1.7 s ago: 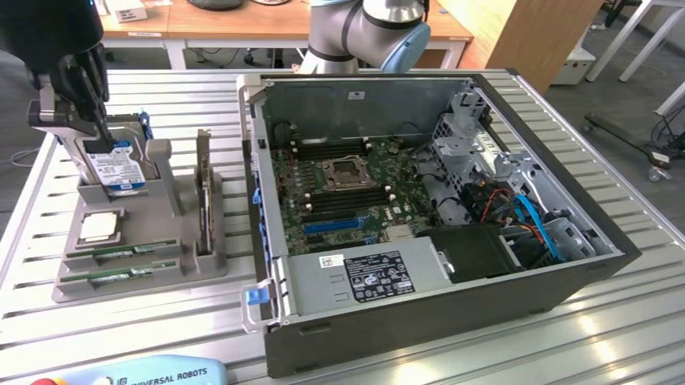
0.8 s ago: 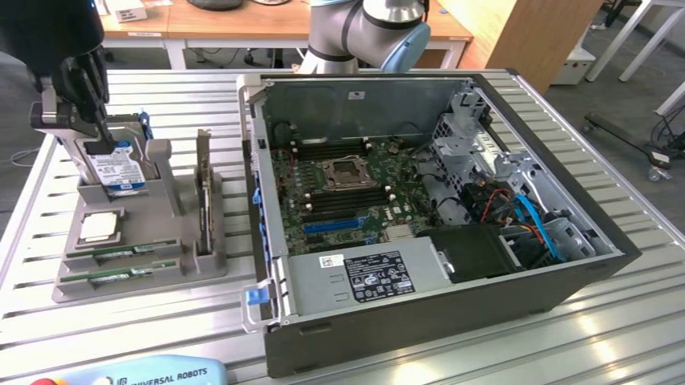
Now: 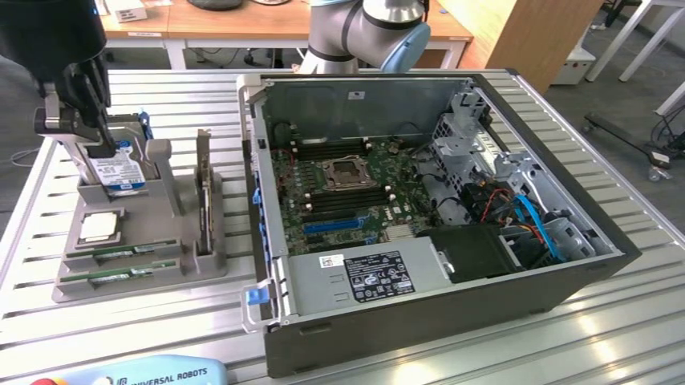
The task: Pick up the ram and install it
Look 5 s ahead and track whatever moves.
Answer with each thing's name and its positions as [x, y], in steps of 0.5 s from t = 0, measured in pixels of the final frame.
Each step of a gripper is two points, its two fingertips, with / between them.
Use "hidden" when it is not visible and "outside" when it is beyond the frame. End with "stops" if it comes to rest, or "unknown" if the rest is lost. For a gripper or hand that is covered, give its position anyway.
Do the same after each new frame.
gripper: [105, 154]/[105, 154] [105, 155]/[105, 156] [105, 156]/[105, 156] [105, 156]/[105, 156] [107, 151]/[104, 160] [108, 147]/[103, 164] stops

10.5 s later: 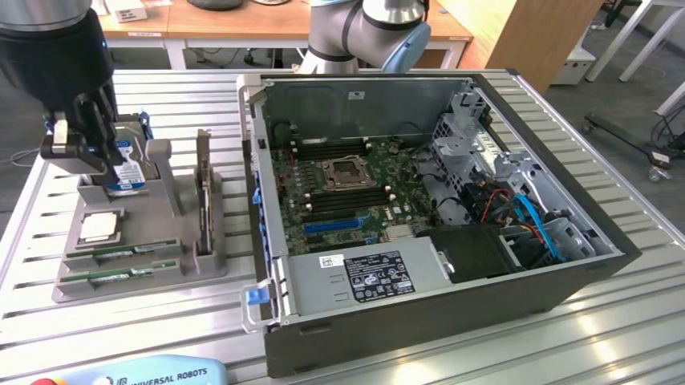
gripper: [113, 165]/[108, 183] [114, 167]/[109, 184] [114, 168]/[109, 185] [115, 170]/[110, 187] [116, 171]/[111, 188] [116, 172]/[112, 189] [117, 174]/[112, 191] [117, 174]/[112, 191] [116, 176]/[112, 193] [116, 179]/[111, 196] [115, 181]/[110, 199]

